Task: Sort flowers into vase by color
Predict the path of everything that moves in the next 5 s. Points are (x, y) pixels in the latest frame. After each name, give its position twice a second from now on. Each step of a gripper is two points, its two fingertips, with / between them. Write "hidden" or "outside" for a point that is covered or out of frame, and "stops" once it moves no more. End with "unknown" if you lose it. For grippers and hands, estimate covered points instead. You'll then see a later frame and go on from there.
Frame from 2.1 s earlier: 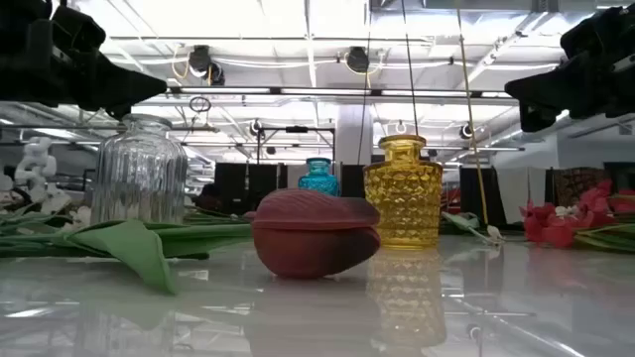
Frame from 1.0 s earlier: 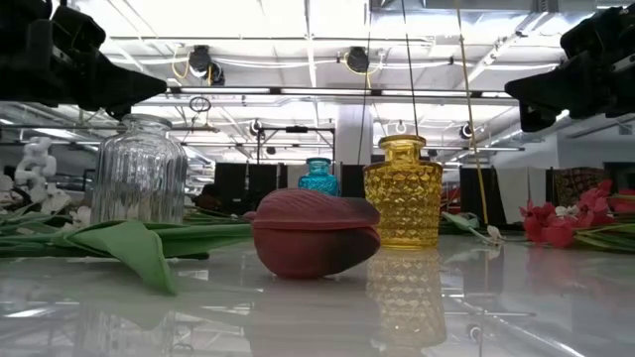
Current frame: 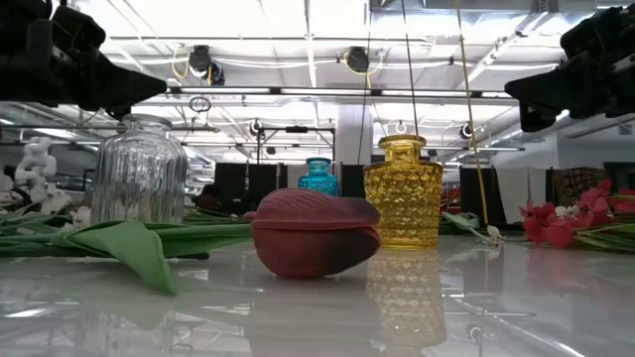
robot's left gripper: (165, 92)/(164, 90) (165, 92)/(164, 90) (165, 92)/(164, 91) (167, 92)/(165, 90) (164, 83)/(163, 81) (150, 22)/(150, 22) outside outside outside outside (237, 34)/(238, 30)
robot's right gripper: (505, 87)/(505, 87) (505, 88)/(505, 88) (505, 88)/(505, 88) (505, 88)/(505, 88) (505, 87)/(505, 87) (505, 87)/(505, 87) (505, 86)/(505, 86) (504, 83)/(504, 83) outside (446, 6)/(446, 6) (424, 60)/(424, 60)

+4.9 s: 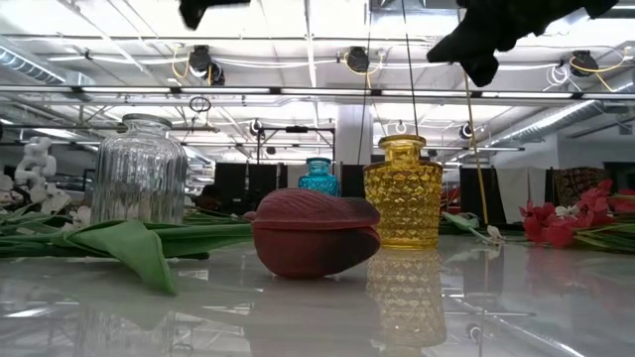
white flower bunch: (129, 212) (129, 212) (129, 212) (129, 212) (129, 212) (129, 212) (129, 212) (129, 212) (135, 201) (158, 155) (180, 127)
robot's left gripper: (249, 7)/(249, 3) (215, 92)/(216, 90) (201, 125)/(203, 124) (164, 154)/(165, 153) (184, 161)/(187, 161) (206, 186)/(198, 199) (206, 208)/(198, 218) (203, 221)/(195, 228) (191, 207)/(190, 208) (206, 136)/(205, 137) (208, 120)/(207, 120)
robot's right gripper: (426, 58)/(426, 58) (420, 55)/(420, 55) (404, 63)/(404, 63) (395, 77)/(395, 77) (391, 63)/(391, 63) (390, 62)/(390, 62) (391, 63)/(391, 63) (391, 64)/(391, 64) (391, 64)/(391, 64) (373, 61)/(373, 61) (322, 71)/(325, 82)

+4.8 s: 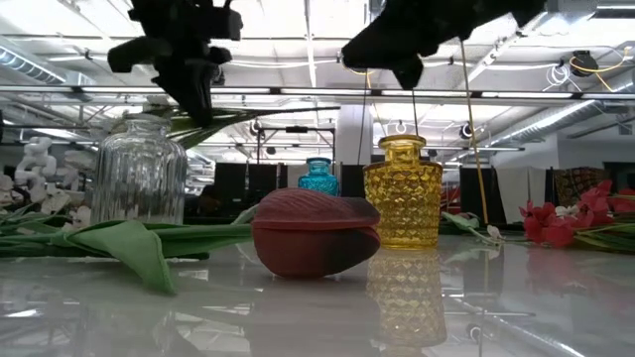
white flower bunch: (179, 130) (183, 122) (181, 120) (181, 119) (181, 118) (187, 116) (200, 125) (226, 118) (260, 71) hidden hidden
robot's left gripper: (207, 124)/(206, 124) (208, 117)/(207, 118) (206, 116)/(205, 116) (207, 115)/(206, 116) (207, 115)/(206, 116) (218, 109)/(214, 112) (220, 83)/(212, 92) (240, 7)/outside outside outside outside
robot's right gripper: (343, 56)/(343, 64) (304, 97)/(311, 105) (299, 96)/(305, 100) (306, 105)/(315, 105) (311, 112)/(312, 113) (312, 115)/(312, 115) (317, 125)/(317, 125) (338, 96)/(338, 96) (387, 42)/(387, 42) (423, 25)/(423, 25) (439, 3)/(439, 3)

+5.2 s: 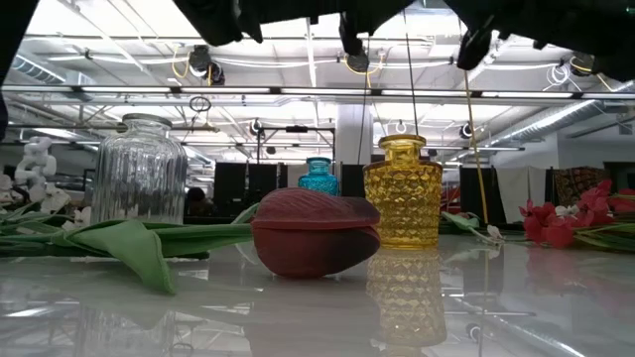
white flower bunch: hidden hidden hidden hidden hidden hidden hidden (357, 5) (371, 6) (384, 7) (389, 12)
robot's left gripper: outside outside outside outside outside outside (353, 29)/(353, 28) (355, 31)/(355, 29) (355, 33)/(356, 25) (335, 43)/(338, 20) (347, 14)/outside
robot's right gripper: outside outside outside outside outside/(416, 9) outside outside outside outside outside (385, 1)/(385, 2)

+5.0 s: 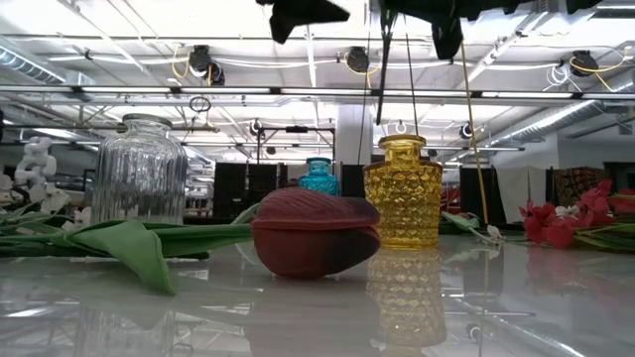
white flower bunch: (389, 12) (382, 16) (380, 15) (381, 12) (382, 10) (385, 8) (387, 8) (383, 9) (378, 12) (368, 13) (345, 10)
robot's left gripper: (347, 14)/outside outside (386, 7)/outside (367, 14)/outside outside outside outside outside outside outside (356, 0)/outside
robot's right gripper: (385, 1)/(385, 2) (377, 14)/(377, 14) (377, 15)/(377, 16) (378, 8)/(378, 9) outside outside outside outside outside/(379, 16) (410, 28)/(410, 52) (413, 28)/(413, 52)

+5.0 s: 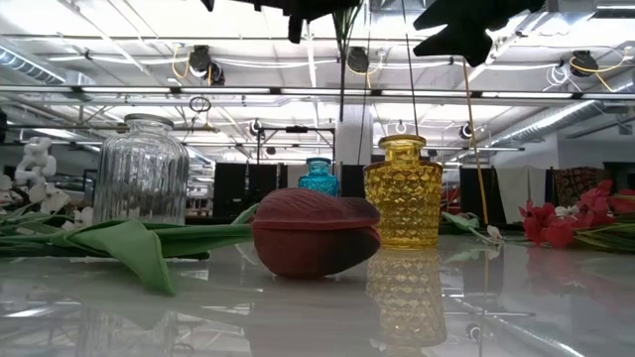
white flower bunch: (345, 10) (332, 47) (323, 68) (323, 66) (322, 71) (322, 97) (323, 107) (324, 119) stops
robot's left gripper: (356, 0)/outside (329, 46)/(329, 45) (329, 76)/(329, 75) (325, 68)/(326, 67) (324, 78)/(324, 77) (328, 102)/(329, 101) (324, 114)/(329, 110) (310, 131)/(321, 124) (277, 116)/(290, 103) (255, 116)/(266, 99) (225, 79)/(238, 61)

